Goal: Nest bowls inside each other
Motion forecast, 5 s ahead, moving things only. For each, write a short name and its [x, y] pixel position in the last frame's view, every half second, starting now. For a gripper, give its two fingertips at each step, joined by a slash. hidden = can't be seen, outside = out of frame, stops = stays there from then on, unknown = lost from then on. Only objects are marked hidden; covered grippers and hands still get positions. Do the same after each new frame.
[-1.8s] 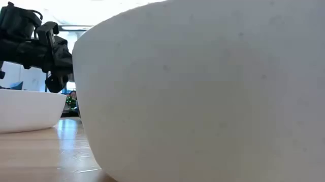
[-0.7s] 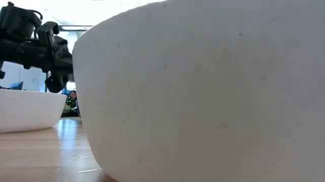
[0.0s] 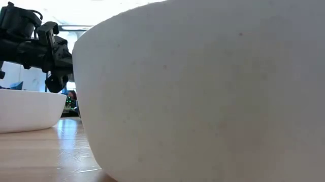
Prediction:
robot's left gripper: [87, 72]/[87, 72] [87, 72]/[87, 72] [87, 72]/[87, 72] [87, 72]/[87, 72] [87, 72]/[87, 72] [87, 72]/[87, 72] [87, 72]/[87, 72] [87, 72]/[87, 72] [87, 72]/[87, 72] [93, 54]/[93, 54] [79, 11]/[79, 11]
robot's right gripper: [242, 68]/[242, 68] [242, 68]/[242, 68] [242, 68]/[242, 68] [242, 68]/[242, 68] [242, 68]/[242, 68] [242, 68]/[242, 68] [241, 67]/[241, 67] [239, 39]/[239, 39] outside outside outside

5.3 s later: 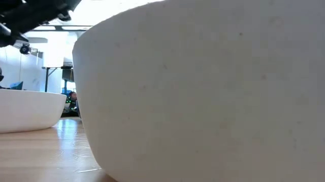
robot's left gripper: outside [116, 19]/[116, 19] [114, 16]/[114, 16] [111, 10]/[111, 10] stops
robot's right gripper: outside [202, 18]/[202, 18] [237, 42]/[237, 42] [250, 60]/[250, 60] [246, 73]/[246, 73] [243, 78]/[244, 79] [243, 92]/[245, 92] [243, 98]/[244, 98] [242, 99]/[244, 99] [249, 103]/[249, 103] [249, 100]/[249, 100]

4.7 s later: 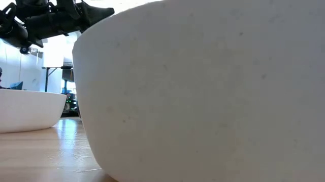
robot's left gripper: [111, 9]/[111, 9] [111, 9]/[111, 9] [110, 6]/[110, 6] [109, 4]/[109, 4] [112, 9]/[112, 9] [111, 32]/[111, 32] [103, 33]/[103, 33] [100, 37]/[100, 37] stops
robot's right gripper: [249, 103]/[249, 103] [249, 92]/[249, 92] [235, 67]/[235, 67] [233, 59]/[233, 59] [229, 41]/[228, 41] [209, 28]/[209, 28] [200, 63]/[200, 63] [202, 65]/[201, 65] [203, 73]/[203, 73] [204, 79]/[204, 79] [206, 86]/[206, 86]

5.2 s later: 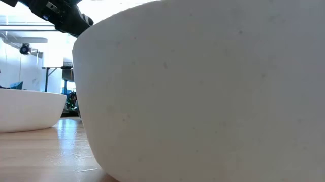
robot's right gripper: [207, 86]/[206, 86] [207, 86]/[207, 86] [211, 87]/[204, 86] [204, 53]/[198, 53] [247, 46]/[241, 47] [271, 72]/[262, 72] [276, 94]/[262, 93] [280, 107]/[270, 106] [273, 92]/[273, 92] [240, 48]/[240, 48] [187, 34]/[187, 34]

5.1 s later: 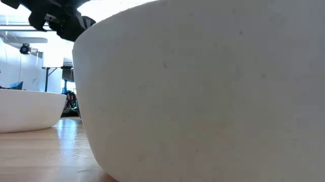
robot's left gripper: [101, 45]/[101, 45] [96, 49]/[96, 49] [91, 51]/[91, 51] [91, 53]/[91, 53] [91, 53]/[91, 53] [91, 53]/[91, 53] [91, 53]/[91, 53] [91, 54]/[91, 54] [87, 62]/[87, 62] [98, 40]/[98, 40] [117, 8]/[117, 8]
robot's right gripper: [184, 36]/[184, 36] [179, 51]/[179, 51] [172, 68]/[172, 68] [168, 80]/[168, 80] [165, 87]/[165, 87] [165, 83]/[162, 85] [168, 80]/[167, 81] [169, 84]/[169, 84] [210, 28]/[210, 28] outside [316, 21]/[297, 33]

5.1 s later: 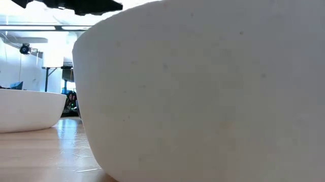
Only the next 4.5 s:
robot's left gripper: [120, 5]/[120, 5] [129, 12]/[129, 12] [128, 11]/[128, 11] [127, 13]/[127, 13] [126, 17]/[126, 17] [119, 32]/[119, 32] [98, 33]/[98, 33] [88, 37]/[88, 37] [88, 45]/[88, 45] [88, 44]/[88, 44]
robot's right gripper: outside/[303, 40] outside outside outside [269, 38]/[269, 38] [200, 31]/[200, 31] [177, 46]/[177, 46] [173, 66]/[173, 66] [172, 83]/[172, 83] [171, 79]/[169, 81]

